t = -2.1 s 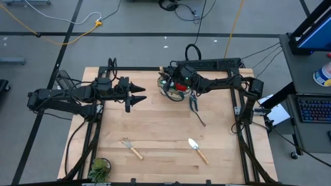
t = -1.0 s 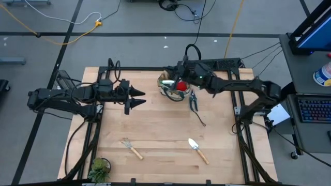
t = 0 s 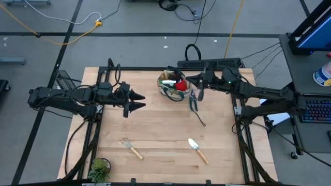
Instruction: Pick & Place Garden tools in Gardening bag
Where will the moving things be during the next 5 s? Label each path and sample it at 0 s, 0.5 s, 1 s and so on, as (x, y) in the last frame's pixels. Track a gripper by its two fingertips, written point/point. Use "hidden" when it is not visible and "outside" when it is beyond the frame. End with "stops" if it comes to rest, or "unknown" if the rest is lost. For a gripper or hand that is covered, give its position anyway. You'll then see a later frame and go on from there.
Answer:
robot's left gripper: (146, 98)/(146, 104) (145, 100)/(146, 106) (143, 107)/(144, 112) (142, 123)/(144, 127) (141, 141)/(144, 147) (137, 144)/(138, 153) (137, 149)/(135, 157) (139, 148)/(137, 157) (138, 148)/(136, 157) (142, 151)/(138, 159) (142, 153)/(139, 159)
robot's right gripper: (185, 78)/(185, 78) (195, 81)/(195, 81) (198, 83)/(198, 83) (199, 85)/(199, 85) (199, 85)/(199, 85) (199, 85)/(199, 85) (198, 87)/(198, 87) (198, 89)/(198, 89) (202, 90)/(202, 90) stops

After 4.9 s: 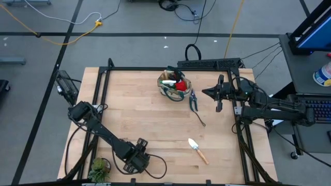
hand rake with wooden handle: hidden hidden hidden hidden (162, 107) (168, 95) (174, 85) (177, 83) (179, 84) (179, 86) (180, 87)
robot's left gripper: (142, 152)/(139, 159) (141, 155)/(140, 157) (144, 144)/(144, 146) (156, 119)/(156, 122) (170, 100)/(171, 102) (175, 81)/(176, 82) (175, 70)/(176, 71) (179, 71)/(180, 73) (182, 74)/(182, 76) (182, 77)/(183, 79) (182, 78)/(183, 80)
robot's right gripper: (202, 91)/(202, 91) (202, 91)/(202, 91) (202, 91)/(202, 91) (202, 93)/(202, 93) (201, 94)/(201, 94) (195, 94)/(195, 94) (190, 89)/(190, 88) (186, 85)/(186, 80) (182, 83)/(183, 76) (179, 86)/(180, 78) (178, 86)/(179, 79)

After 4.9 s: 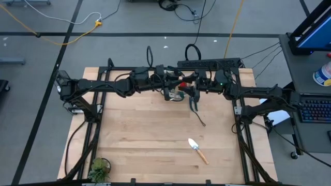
hand rake with wooden handle: (179, 87) (181, 89) (181, 89) (181, 88) (181, 86) (181, 80) (176, 73) (172, 69) (171, 69) (170, 72) (170, 75)
robot's left gripper: (182, 78)/(183, 80) (186, 82)/(186, 84) (185, 83)/(186, 85) (185, 82)/(185, 84) (182, 73)/(185, 80) (172, 63)/(177, 71) (164, 57)/(168, 64) (163, 61)/(166, 68) (149, 72)/(151, 80) (139, 80)/(140, 88) (139, 81)/(140, 89)
robot's right gripper: (178, 86)/(179, 79) (176, 87)/(176, 80) (177, 87)/(177, 82) (177, 86)/(177, 84) (177, 83)/(178, 81) (179, 76)/(180, 75) (176, 67)/(176, 65) (168, 62)/(169, 60) (167, 63)/(168, 61) (166, 66)/(167, 65) (165, 72)/(166, 70)

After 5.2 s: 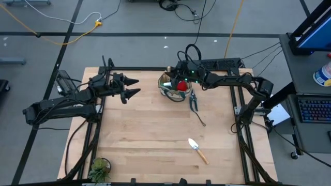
robot's right gripper: (165, 72)/(166, 71) (163, 76)/(164, 74) (164, 76)/(164, 75) (165, 76)/(166, 75) (164, 79)/(166, 75) (164, 74)/(167, 69) (165, 72)/(167, 68) (166, 73)/(166, 72) (165, 72)/(166, 70) (165, 76)/(166, 75) (167, 78)/(168, 77)

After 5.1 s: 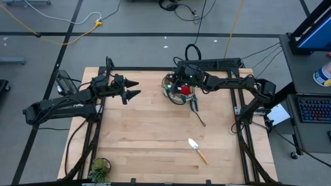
robot's right gripper: (167, 79)/(168, 77) (167, 80)/(167, 79) (166, 81)/(168, 77) (168, 74)/(172, 68) (182, 80)/(185, 74) (192, 93)/(195, 87) (201, 103)/(204, 98) (203, 108)/(205, 102) (205, 108)/(202, 102) (201, 107)/(197, 103) (199, 108)/(194, 105)

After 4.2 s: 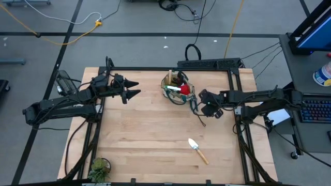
teal pruning shears: (193, 101) (193, 101) (193, 101) (193, 101) (194, 101) (194, 102) (196, 106) (196, 109) (194, 111) (191, 108) (187, 100)
robot's right gripper: (205, 108)/(201, 103) (201, 108)/(196, 104) (199, 110)/(194, 106) (199, 109)/(194, 105) (200, 109)/(196, 107) (199, 109)/(197, 107) (200, 111)/(200, 110) (202, 116)/(202, 115) (195, 116)/(195, 115) (189, 110)/(189, 109) (188, 96)/(187, 95)

